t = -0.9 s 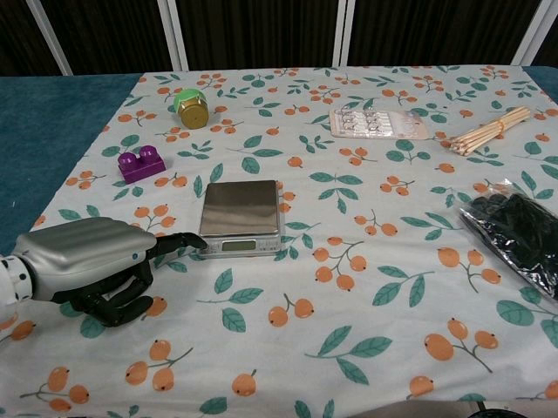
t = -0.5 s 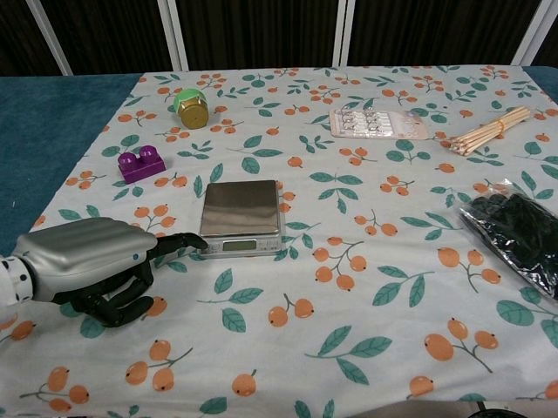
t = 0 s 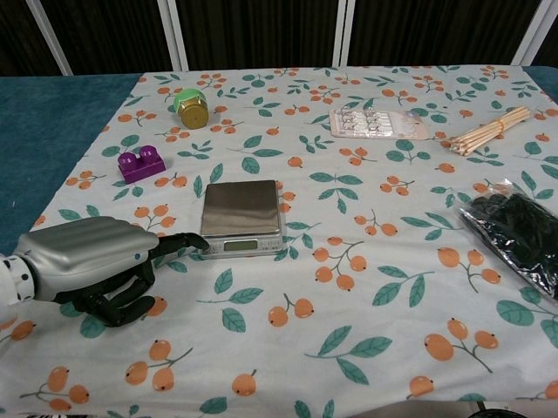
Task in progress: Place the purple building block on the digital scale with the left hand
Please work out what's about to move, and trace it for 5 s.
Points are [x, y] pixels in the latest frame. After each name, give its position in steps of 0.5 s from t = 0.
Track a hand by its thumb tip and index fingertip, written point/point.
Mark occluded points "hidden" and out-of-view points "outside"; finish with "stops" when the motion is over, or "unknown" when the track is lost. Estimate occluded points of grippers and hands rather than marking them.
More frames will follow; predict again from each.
left robot hand: [153, 300]/[208, 247] [153, 301]/[208, 247] [153, 301]/[208, 247] [153, 300]/[208, 247] [155, 289]/[208, 232] [142, 218]/[176, 121] [116, 150]/[122, 69] [127, 161]/[133, 109] [138, 163]/[144, 126] [142, 163]/[149, 136] [146, 154]/[153, 131]

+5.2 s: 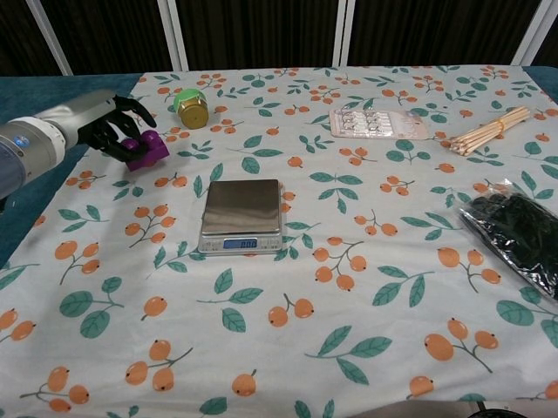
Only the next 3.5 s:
purple building block: [145, 151] [180, 160] [212, 191] [223, 194] [231, 194] stops
left robot hand: [147, 148]/[155, 125] [182, 158]/[198, 132] [214, 190]/[235, 162] [225, 202]/[245, 166] [231, 223]/[257, 162] [232, 183]/[257, 109] [28, 111]/[42, 14] outside

